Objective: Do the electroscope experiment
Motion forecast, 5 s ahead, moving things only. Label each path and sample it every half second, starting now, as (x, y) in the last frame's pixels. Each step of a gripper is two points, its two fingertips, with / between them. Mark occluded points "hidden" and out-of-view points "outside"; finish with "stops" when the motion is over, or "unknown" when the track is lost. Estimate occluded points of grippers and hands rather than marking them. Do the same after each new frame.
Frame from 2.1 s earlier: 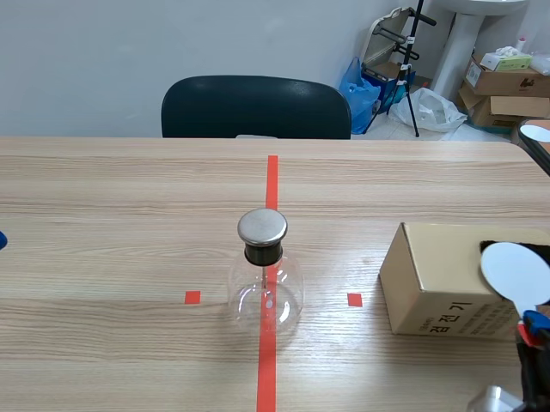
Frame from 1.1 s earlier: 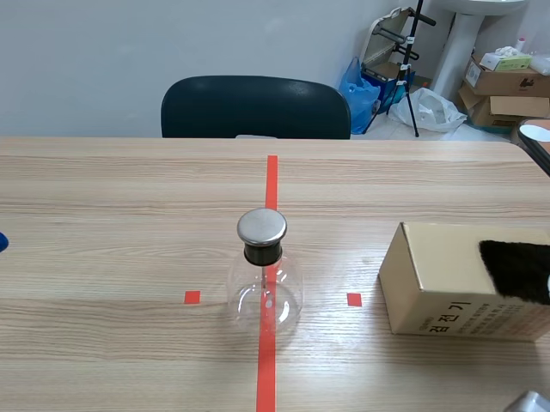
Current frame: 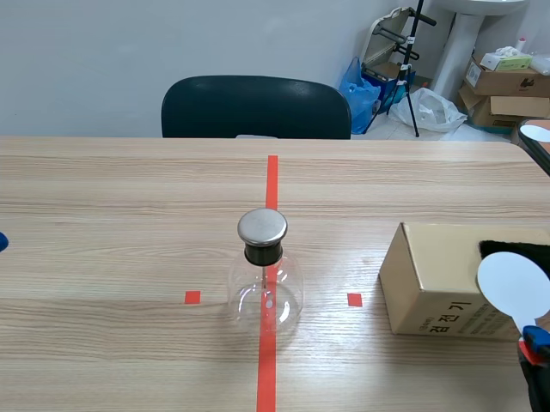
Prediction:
white round paddle: (517, 289) (524, 289) hidden (497, 291) (546, 295) (543, 291) (548, 293) (547, 291) (548, 292) (548, 251) (511, 211)
robot's right gripper: (537, 345)/(538, 344) outside outside (527, 345)/(528, 344) outside (536, 349)/(537, 348) outside outside outside outside (531, 254)/(532, 253)

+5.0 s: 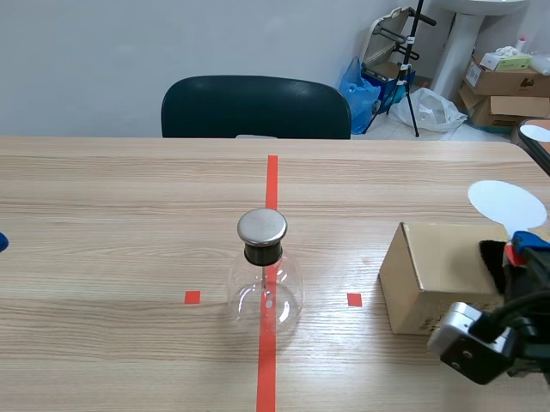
white round paddle: (509, 209) (450, 201) (412, 213) (383, 204) (369, 193) (363, 198) (358, 202) (355, 205) stops
robot's left gripper: (0, 244)/outside (0, 244)/outside (0, 244)/outside (86, 327)/(86, 327) (149, 269)/(149, 269) (169, 303)/(169, 303) (196, 302)/(196, 302) (204, 298)/(204, 298) stops
robot's right gripper: (526, 251)/(527, 250) (465, 243)/(466, 242) (424, 258)/(425, 256) (392, 248)/(393, 247) (375, 237)/(376, 236) (363, 248)/(364, 247) stops

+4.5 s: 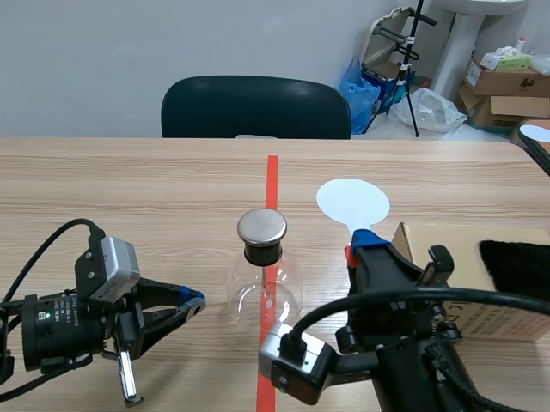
white round paddle: (354, 205) (354, 205) (354, 205) (353, 205) (353, 205) (353, 205) (354, 203) (333, 207) (289, 217) (265, 227) (265, 227)
robot's right gripper: (361, 248)/(361, 247) (361, 248)/(361, 247) (361, 248)/(361, 247) (360, 247)/(361, 246) (360, 247)/(361, 246) (360, 247)/(361, 246) (364, 244)/(365, 243) (348, 246)/(348, 245) (294, 263)/(294, 262) (286, 267)/(286, 266) (286, 267)/(286, 266)

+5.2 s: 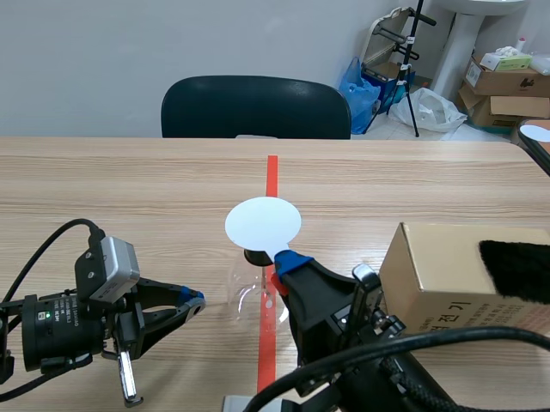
white round paddle: (265, 227) (285, 219) (361, 209) (424, 201) (421, 201) (340, 209) (281, 221) (267, 226) (267, 226) (306, 213) (378, 205)
robot's right gripper: (286, 267)/(286, 266) (304, 259)/(304, 258) (377, 242)/(377, 241) (426, 243)/(426, 242) (424, 243)/(425, 241) (343, 247)/(343, 246) (291, 265)/(292, 264) (288, 266)/(288, 265) (288, 266)/(288, 265) (314, 255)/(314, 254) (399, 241)/(400, 240)

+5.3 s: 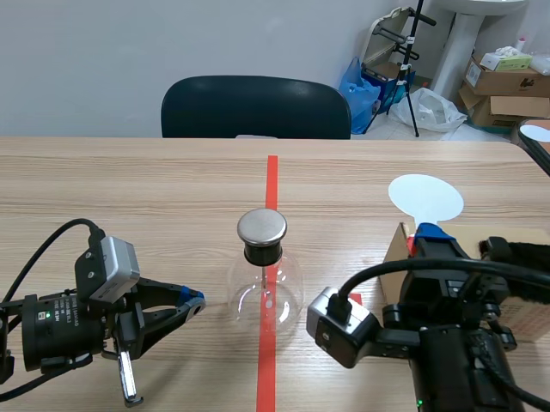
white round paddle: (425, 202) (425, 202) (425, 202) (425, 202) (425, 202) (421, 202) (403, 202) (385, 202) (355, 205) (274, 223) (266, 227)
robot's right gripper: (423, 243)/(423, 242) (424, 243)/(424, 242) (424, 243)/(424, 242) (424, 243)/(424, 242) (423, 243)/(423, 242) (423, 243)/(423, 242) (423, 243)/(423, 242) (423, 243)/(423, 242) (359, 244)/(359, 243) (295, 263)/(295, 262) (286, 267)/(286, 266)

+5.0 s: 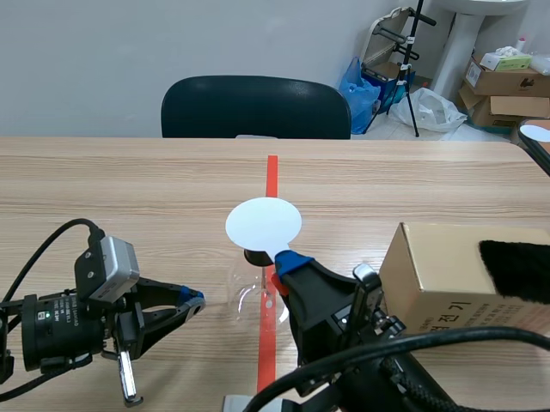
white round paddle: (266, 227) (266, 227) (266, 227) (266, 227) (266, 227) (266, 227) (266, 227) (286, 222) (334, 209) (379, 202) (419, 202)
robot's right gripper: (286, 267)/(286, 266) (286, 267)/(286, 266) (287, 267)/(287, 266) (287, 267)/(287, 266) (287, 267)/(287, 266) (287, 267)/(287, 266) (287, 267)/(287, 266) (287, 267)/(287, 266) (317, 254)/(318, 253) (400, 241)/(400, 240) (424, 243)/(425, 242)

